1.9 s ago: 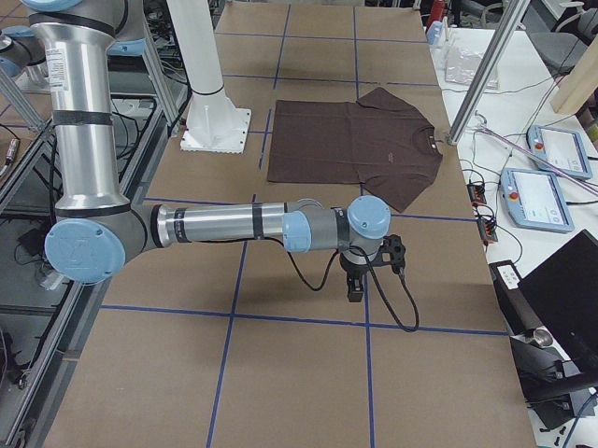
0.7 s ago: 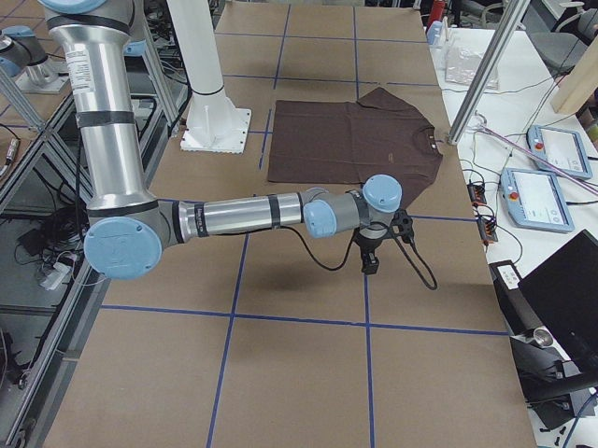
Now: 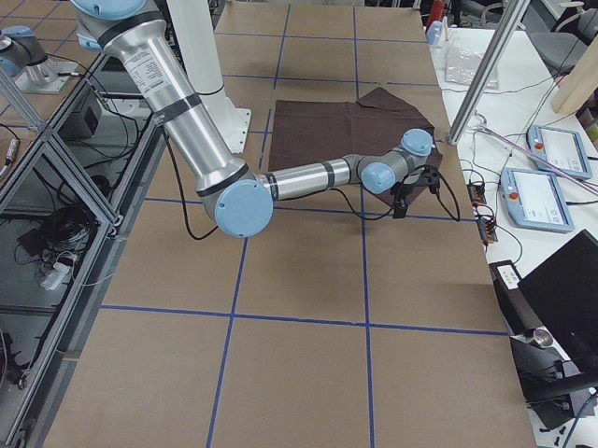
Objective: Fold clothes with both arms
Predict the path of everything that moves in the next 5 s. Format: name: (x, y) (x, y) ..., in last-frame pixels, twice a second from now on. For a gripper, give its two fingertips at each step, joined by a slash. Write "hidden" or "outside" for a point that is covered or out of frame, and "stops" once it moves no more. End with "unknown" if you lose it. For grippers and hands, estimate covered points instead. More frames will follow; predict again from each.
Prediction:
robot's right gripper: (392, 196)/(395, 218) (399, 194)/(397, 213) (402, 200)/(400, 212) (401, 203)/(400, 214) (401, 206)/(400, 214) (401, 208)/(401, 211) (402, 193)/(401, 193) (395, 169)/(395, 169) (399, 167)/(399, 167) (401, 168)/(401, 169) (407, 150)/(406, 165)

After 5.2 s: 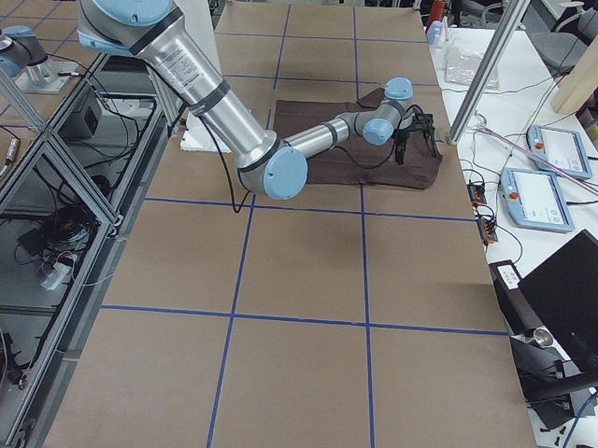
robot's left gripper: outside/(339, 3) (359, 35)/(359, 42) (368, 64)/(371, 71) (374, 76)/(378, 83) (376, 85)/(380, 92) (377, 88)/(381, 94) (378, 91)/(379, 93) (385, 92)/(385, 92) (386, 102)/(386, 102) (382, 110)/(382, 111) (384, 111)/(384, 112)
robot's right gripper: (404, 145)/(402, 163) (378, 152)/(375, 174) (359, 164)/(355, 186) (353, 161)/(349, 184) (353, 163)/(348, 185) (353, 163)/(349, 185) (354, 159)/(350, 182) (356, 160)/(352, 183) stops

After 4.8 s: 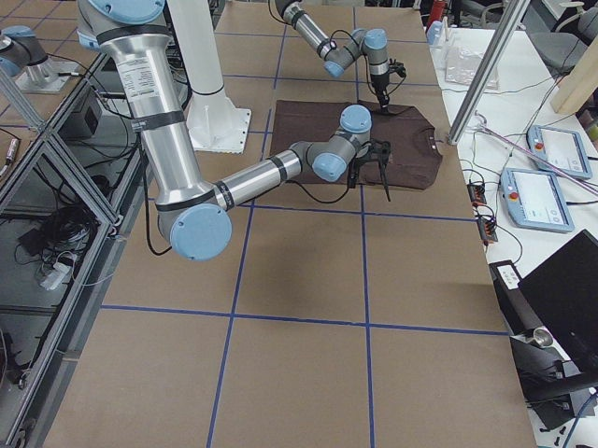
robot's left gripper: (382, 112)/(382, 112) (387, 112)/(387, 112) (385, 111)/(387, 114) (361, 99)/(365, 103) (337, 93)/(340, 95) (334, 93)/(338, 96) (333, 94)/(337, 97) (333, 95)/(337, 98) (333, 96)/(337, 99) (325, 95)/(330, 97) (294, 93)/(299, 96)
robot's right gripper: (357, 163)/(353, 186) (358, 164)/(353, 187) (358, 164)/(353, 186) (335, 155)/(326, 176) (287, 152)/(275, 169) (271, 162)/(260, 177) (273, 168)/(263, 180) (274, 173)/(265, 184) (273, 176)/(269, 181) (271, 173)/(271, 173) (271, 169)/(271, 169)

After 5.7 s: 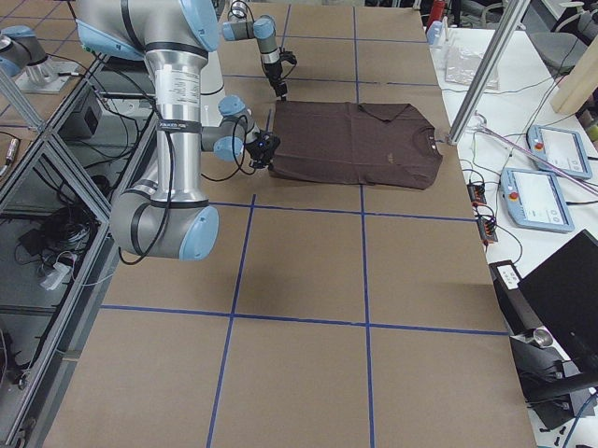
dark brown T-shirt: (354, 144) (354, 144) (354, 144) (354, 144) (354, 144) (345, 141) (334, 137) (340, 138) (351, 139) (362, 141) (363, 142)
robot's left gripper: (278, 97)/(283, 102) (276, 99)/(280, 103) (275, 100)/(278, 103) (277, 101)/(277, 101) (276, 99)/(276, 99) (266, 91)/(266, 91) (255, 77)/(255, 77) (287, 67)/(287, 67) (336, 72)/(336, 72) (363, 83)/(363, 83) (373, 90)/(373, 90)
robot's right gripper: (271, 168)/(271, 169) (271, 168)/(271, 169) (271, 168)/(271, 169) (271, 169)/(271, 169) (271, 168)/(271, 168) (261, 158)/(261, 158) (252, 138)/(252, 138) (286, 135)/(286, 135) (338, 141)/(338, 141) (375, 154)/(375, 154) (391, 162)/(390, 162)

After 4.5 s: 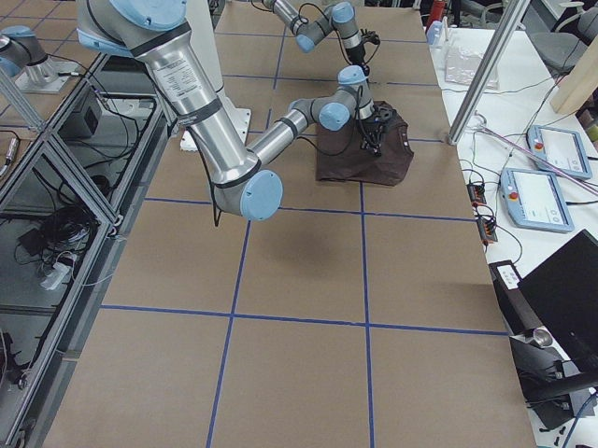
robot's left gripper: (363, 83)/(363, 83) (373, 90)/(373, 90) (377, 93)/(377, 93) (378, 94)/(378, 94) (381, 91)/(383, 92) (382, 88)/(384, 89) (380, 87)/(383, 88) (380, 87)/(382, 89) (380, 87)/(382, 89) stops
robot's right gripper: (375, 154)/(374, 154) (391, 162)/(390, 162) (394, 170)/(394, 170) (395, 171)/(394, 172) (390, 160)/(388, 165) (361, 161)/(356, 171) (339, 166)/(331, 176) (332, 173)/(323, 183) (329, 176)/(321, 185) (326, 180)/(326, 180) (317, 173)/(317, 173)

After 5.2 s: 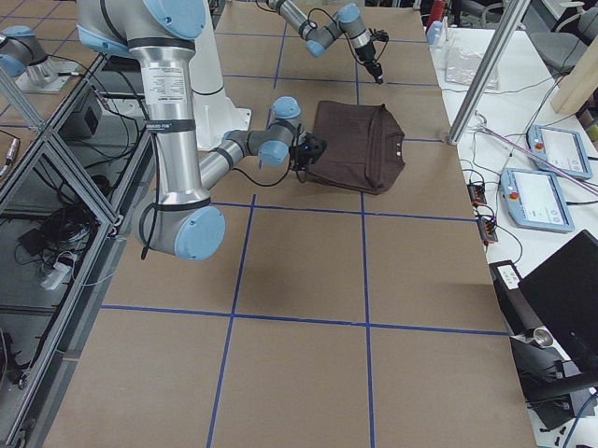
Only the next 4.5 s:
dark brown T-shirt: (355, 147) (322, 153) (288, 159) (282, 160) (282, 160) (282, 160) (283, 159) (288, 157) (298, 153) (318, 144)
robot's left gripper: (378, 83)/(380, 84) (369, 81)/(372, 81) (344, 85)/(347, 85) (309, 101)/(313, 103) (297, 108)/(301, 110) (288, 112)/(292, 115) (288, 114)/(290, 115) (294, 113)/(294, 113) (310, 105)/(310, 105) (349, 98)/(349, 98)
robot's right gripper: (298, 168)/(298, 168) (238, 146)/(237, 146) (223, 146)/(218, 153) (259, 139)/(246, 155) (280, 141)/(266, 158) (283, 145)/(268, 161) (283, 146)/(269, 163) (283, 150)/(268, 166) (284, 150)/(269, 166) (289, 148)/(274, 164)

